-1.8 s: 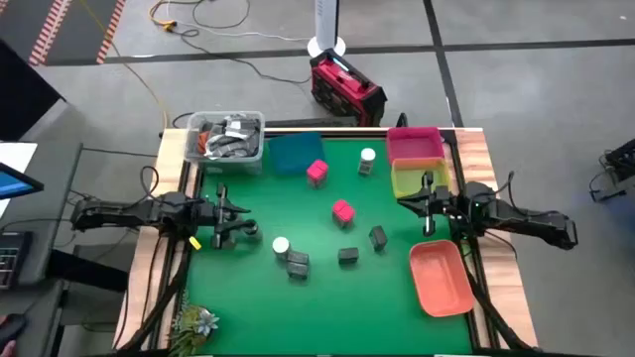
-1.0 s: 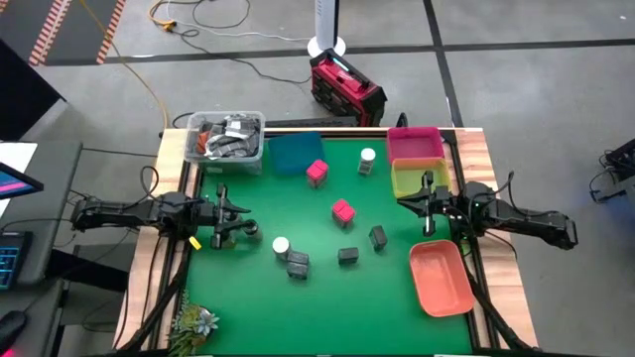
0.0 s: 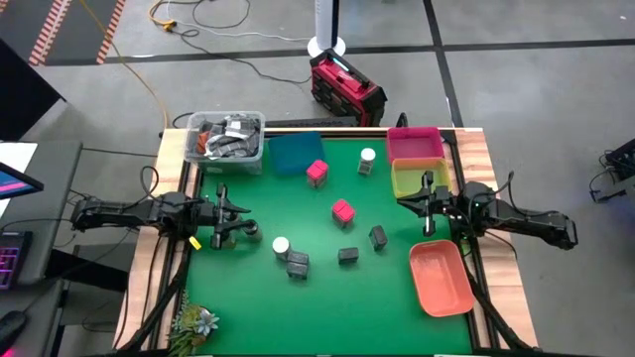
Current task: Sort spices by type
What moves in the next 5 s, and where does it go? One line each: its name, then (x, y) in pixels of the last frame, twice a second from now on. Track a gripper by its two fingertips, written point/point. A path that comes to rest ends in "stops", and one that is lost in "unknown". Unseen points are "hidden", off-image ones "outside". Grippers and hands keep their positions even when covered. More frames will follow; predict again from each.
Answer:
robot's left gripper: (251, 216)/(250, 225) (251, 216)/(250, 224) (251, 217)/(250, 225) (250, 204)/(250, 212) (248, 197)/(248, 204) (240, 186)/(242, 194) (244, 184)/(246, 192) (248, 181)/(251, 189) (250, 175)/(254, 188) stops
robot's right gripper: (397, 202)/(397, 198) (397, 202)/(397, 198) (397, 201)/(397, 197) (398, 199)/(398, 195) (398, 198)/(398, 195) (396, 202)/(395, 199) (382, 200)/(382, 196) (371, 197)/(372, 187) (360, 197)/(365, 179) (347, 193)/(353, 176) (340, 215)/(347, 198)

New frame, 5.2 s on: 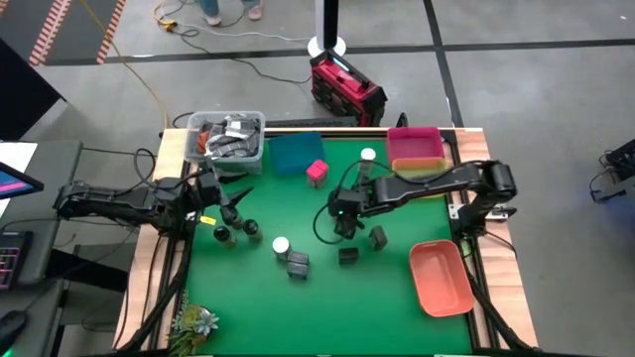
red-lidded spice tin: hidden hidden hidden hidden hidden (339, 210) (340, 209) (340, 209) (345, 202) (371, 170) (396, 139)
robot's right gripper: (341, 215)/(349, 199) (339, 218)/(348, 203) (337, 220)/(346, 205) (337, 216)/(345, 201) (339, 212)/(347, 196) (334, 214)/(347, 194) (335, 217)/(348, 198) (337, 217)/(344, 206) (338, 210)/(344, 199) (350, 159)/(358, 147) (392, 129)/(403, 122)

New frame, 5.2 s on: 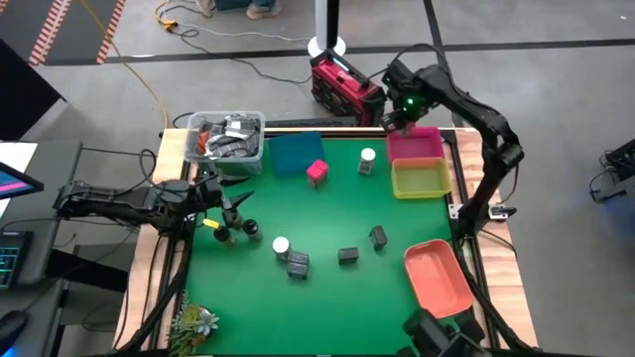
red-lidded spice tin: (406, 126) (403, 134) (405, 139) (400, 141) (399, 142) (399, 143) (399, 144) hidden (398, 142) stops
robot's right gripper: (396, 127)/(408, 120) (393, 136)/(404, 130) (402, 135)/(415, 132) (395, 139)/(407, 136) (387, 142)/(405, 137) (392, 139)/(410, 134) (354, 144)/(368, 129) (319, 173)/(322, 152) (313, 178)/(310, 158) (315, 181)/(311, 162) (315, 181)/(313, 163)

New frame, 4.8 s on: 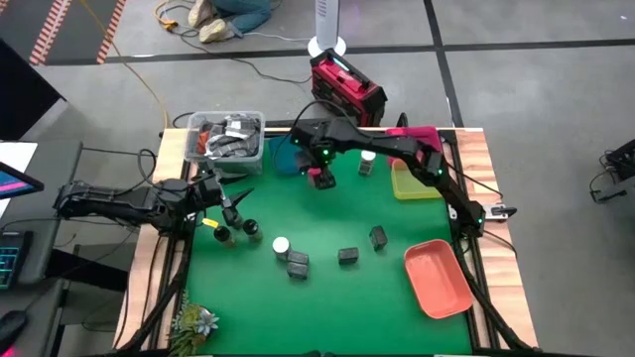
red-lidded spice tin: (317, 174) (322, 177) (327, 180) (329, 180) (333, 187) (335, 189) (341, 177) (362, 138) (412, 114) (418, 127) (419, 138)
robot's right gripper: (315, 180)/(311, 162) (321, 187)/(319, 169) (333, 193)/(332, 176) (329, 190)/(326, 172) (336, 197)/(331, 180) (337, 196)/(334, 184) (344, 188)/(342, 176) (356, 137)/(363, 125) (403, 114)/(416, 108) (409, 135)/(421, 128) (420, 139)/(433, 134)

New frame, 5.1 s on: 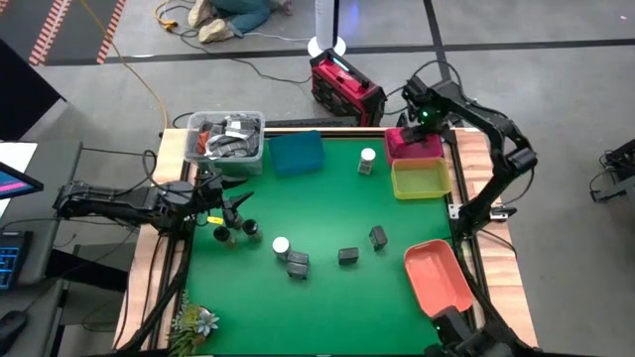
robot's right gripper: (420, 142)/(433, 136) (414, 144)/(427, 140) (413, 144)/(428, 139) (414, 145)/(428, 140) (414, 146)/(428, 141) (413, 147)/(427, 142) (411, 141)/(425, 137) (408, 141)/(424, 137) (395, 129)/(413, 123) (357, 157)/(367, 141) (359, 155)/(367, 139)

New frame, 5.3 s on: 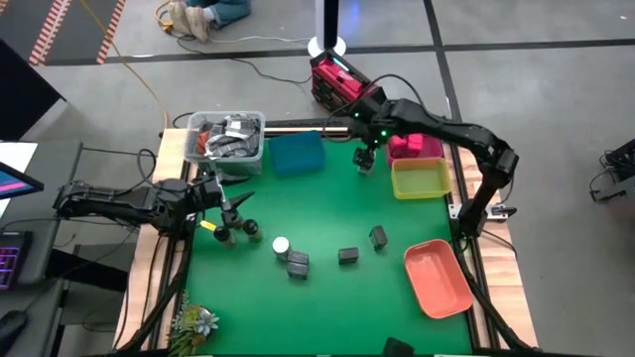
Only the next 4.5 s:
robot's left gripper: (251, 179)/(255, 192) (262, 186)/(264, 199) (272, 199)/(274, 211) (271, 207)/(272, 219) (271, 207)/(272, 219) (274, 199)/(275, 212) (274, 198)/(275, 210) (273, 199)/(274, 211) (279, 196)/(280, 209) (305, 209)/(306, 225)
robot's right gripper: (356, 157)/(364, 140) (341, 173)/(346, 153) (339, 185)/(344, 163) (345, 204)/(350, 181) (340, 240)/(343, 217) (342, 261)/(343, 239) (347, 265)/(348, 243) (350, 265)/(349, 247) (347, 252)/(347, 242) (337, 225)/(337, 213)

